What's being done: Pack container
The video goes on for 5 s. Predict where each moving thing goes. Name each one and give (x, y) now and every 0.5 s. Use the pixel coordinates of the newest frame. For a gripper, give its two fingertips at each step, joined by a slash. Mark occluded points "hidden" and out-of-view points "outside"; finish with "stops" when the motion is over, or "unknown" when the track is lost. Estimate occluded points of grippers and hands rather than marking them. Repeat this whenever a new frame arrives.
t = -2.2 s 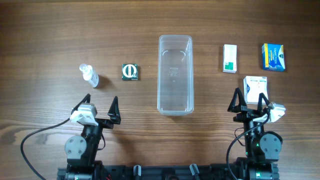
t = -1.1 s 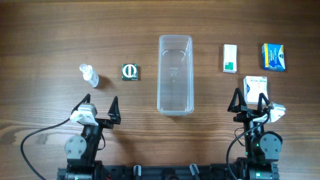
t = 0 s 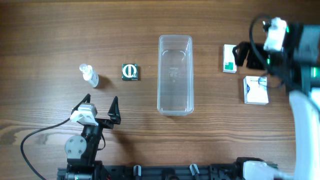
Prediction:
blue and yellow VapoDrops box: hidden hidden (274, 57) (274, 57) (274, 56) (275, 55) (230, 43) (186, 57) (176, 64) stops
robot's right gripper: (235, 49)/(263, 52) (222, 53)/(245, 52) (258, 57)/(281, 59) (268, 51)/(292, 50) (260, 56)/(281, 58) (265, 56)/(280, 58) (233, 34)/(251, 35) (167, 59)/(187, 59) (166, 62)/(185, 63) (173, 55)/(197, 54) (246, 74)/(274, 77)

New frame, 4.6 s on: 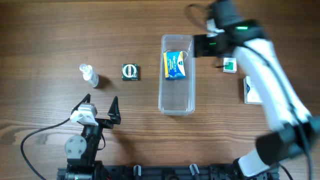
white box with blue print: (256, 90) (256, 90) (256, 90) (256, 90) (256, 90) (240, 70) (183, 49) (176, 53) stops
robot's right gripper: (196, 50)/(222, 50) (250, 83)/(278, 87) (252, 82)/(277, 83) (244, 89)/(267, 91) (246, 90)/(261, 92) (240, 72)/(255, 75) (173, 50)/(190, 51) (167, 53)/(184, 54) (167, 57)/(185, 58) (220, 36)/(247, 40) (220, 47)/(244, 48)

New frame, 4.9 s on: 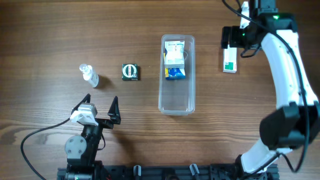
narrow white and green box: (230, 58) (230, 58) (230, 58) (230, 58) (230, 58) (229, 63) (224, 77) (214, 98) stops
robot's right gripper: (222, 43)/(247, 44) (223, 56)/(245, 58) (221, 59)/(242, 62) (219, 61)/(239, 63) (222, 60)/(235, 62) (224, 63)/(234, 64) (222, 64)/(236, 64) (212, 81)/(230, 91) (214, 88)/(226, 103) (212, 92)/(223, 106) (213, 94)/(219, 101)

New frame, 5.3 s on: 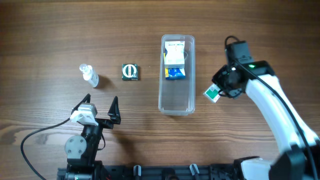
narrow white and green box: (218, 89) (202, 90) (186, 91) (183, 94) stops
robot's left gripper: (88, 94)/(115, 96) (88, 94)/(115, 96) (88, 94)/(115, 96) (88, 94)/(115, 96) (88, 94)/(115, 96) (88, 94)/(115, 96) (100, 93)/(125, 101) (100, 63)/(127, 71) (117, 60)/(143, 60) (119, 72)/(142, 70) (118, 72)/(140, 71)
robot's right gripper: (217, 81)/(225, 88) (188, 74)/(198, 76) (177, 84)/(188, 85) (178, 90)/(192, 91) (195, 54)/(221, 63) (260, 47)/(280, 65) stops

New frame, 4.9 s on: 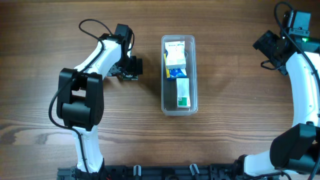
small dark green box with white circle: (130, 72) (128, 73) hidden hidden (182, 86) (172, 92) stops
robot's left gripper: (118, 72)/(140, 72) (123, 71)/(135, 71) (131, 64)/(144, 64) (179, 76)/(195, 77) (175, 85)/(191, 86) (168, 84)/(186, 85) (162, 72)/(187, 73) (110, 63)/(140, 60) (66, 65)/(94, 60) (79, 69)/(103, 69) (80, 69)/(102, 72)

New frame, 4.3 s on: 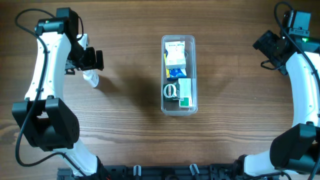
small white bottle with clear cap: (90, 76) (90, 76) (90, 76) (90, 76) (90, 76) (90, 76) (92, 74) hidden hidden (175, 98) (174, 100)
robot's left gripper: (75, 71)/(101, 68) (80, 73)/(103, 75) (80, 69)/(102, 72) (80, 71)/(100, 73) (84, 71)/(96, 73) (86, 72)/(93, 73) (87, 72)/(93, 72) (108, 53)/(115, 54) (174, 78)/(179, 82) (178, 92)/(182, 96) (174, 95)/(178, 100)

